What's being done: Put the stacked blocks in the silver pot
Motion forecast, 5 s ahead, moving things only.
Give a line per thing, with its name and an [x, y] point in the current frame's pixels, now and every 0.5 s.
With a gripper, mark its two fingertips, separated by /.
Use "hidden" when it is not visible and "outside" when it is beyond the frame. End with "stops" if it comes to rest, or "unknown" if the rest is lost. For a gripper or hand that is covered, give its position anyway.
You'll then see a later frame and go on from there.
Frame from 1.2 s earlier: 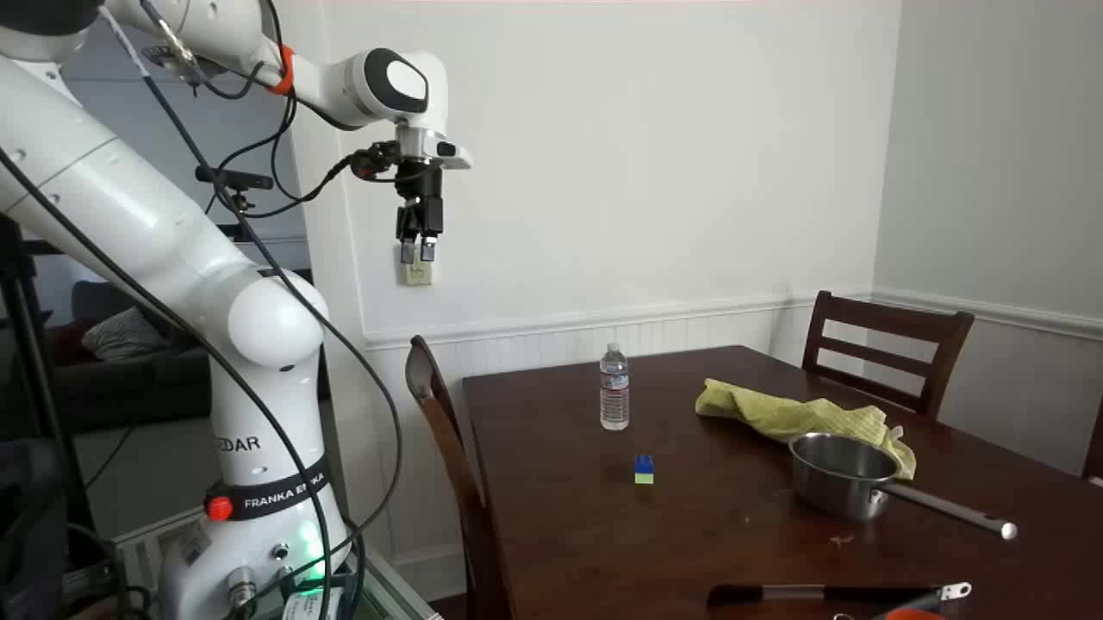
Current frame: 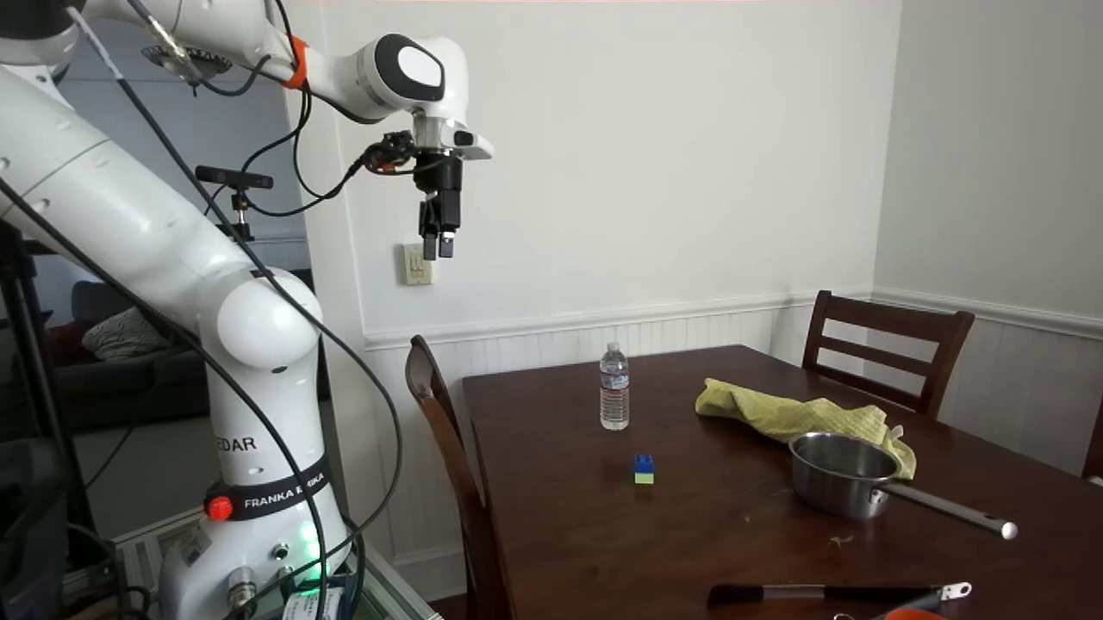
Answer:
gripper: [448, 257]/[434, 260] [508, 257]/[500, 256] [591, 303]/[581, 301] [576, 393]/[572, 379] [585, 389]/[579, 371] [621, 395]/[610, 361] [639, 441]/[636, 406] [643, 447]/[640, 413] [634, 467]/[625, 438] [635, 475]/[622, 448] [650, 478]/[635, 452]

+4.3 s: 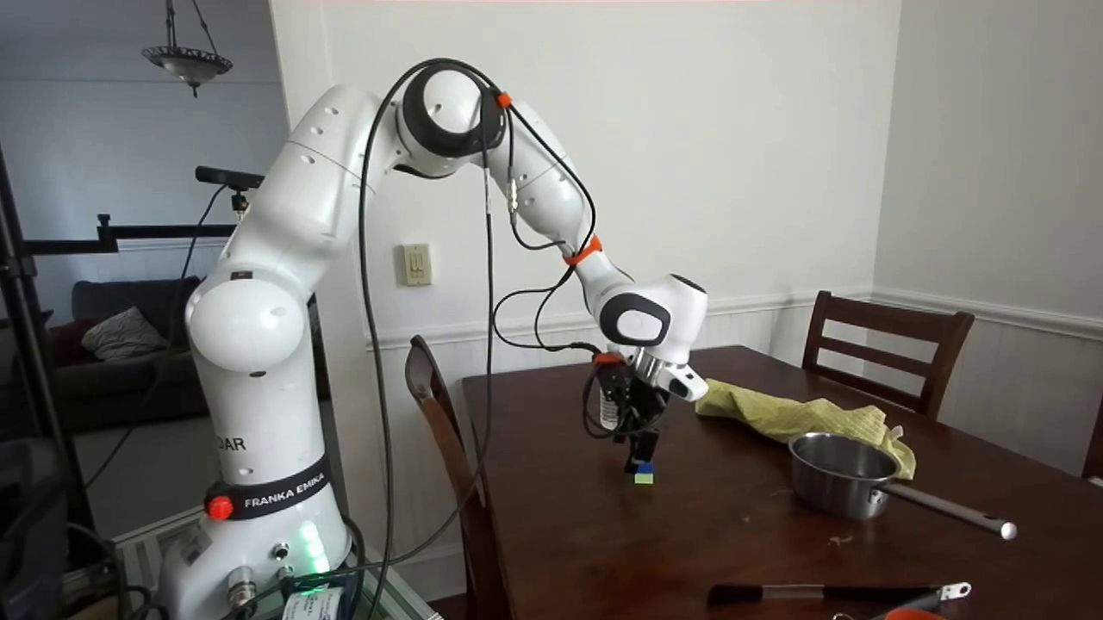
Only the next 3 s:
stacked blue and green blocks: [643, 468] [643, 469] [644, 470] [658, 461] [694, 430] [739, 394] [794, 375]
gripper: [630, 472]/[619, 444] [639, 477]/[625, 450] [651, 478]/[639, 457] [643, 478]/[636, 467] [699, 427]/[690, 417] [736, 399]/[727, 389] [810, 394]/[802, 381]

